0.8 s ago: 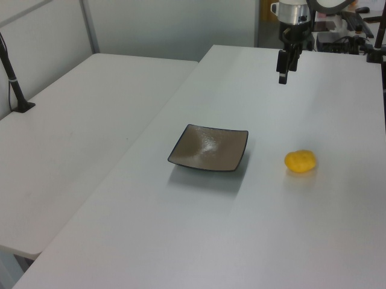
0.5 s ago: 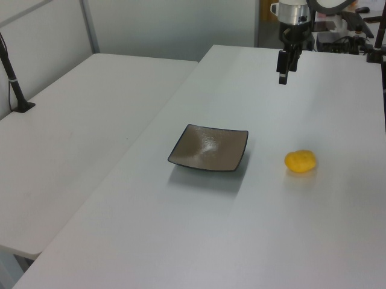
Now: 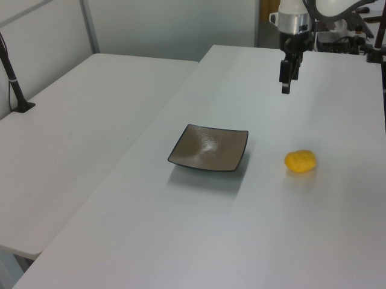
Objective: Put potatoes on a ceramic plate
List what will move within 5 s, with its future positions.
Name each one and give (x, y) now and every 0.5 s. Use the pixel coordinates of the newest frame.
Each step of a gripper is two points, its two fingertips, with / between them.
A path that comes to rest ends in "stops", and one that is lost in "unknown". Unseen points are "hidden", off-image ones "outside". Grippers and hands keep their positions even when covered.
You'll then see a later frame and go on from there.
yellow potato: (300, 161) (300, 161) (301, 163) (301, 166) (292, 155) (259, 128) (218, 136) (209, 148) (214, 147) stops
gripper: (294, 80)/(286, 93) (292, 105)/(293, 120) (297, 134)/(306, 150) (298, 161)/(305, 173) (290, 151)/(296, 163) (263, 126)/(258, 136) (238, 114)/(224, 118) (240, 111)/(222, 116) (272, 108)/(262, 122) (292, 80)/(283, 95) (296, 70)/(286, 81)

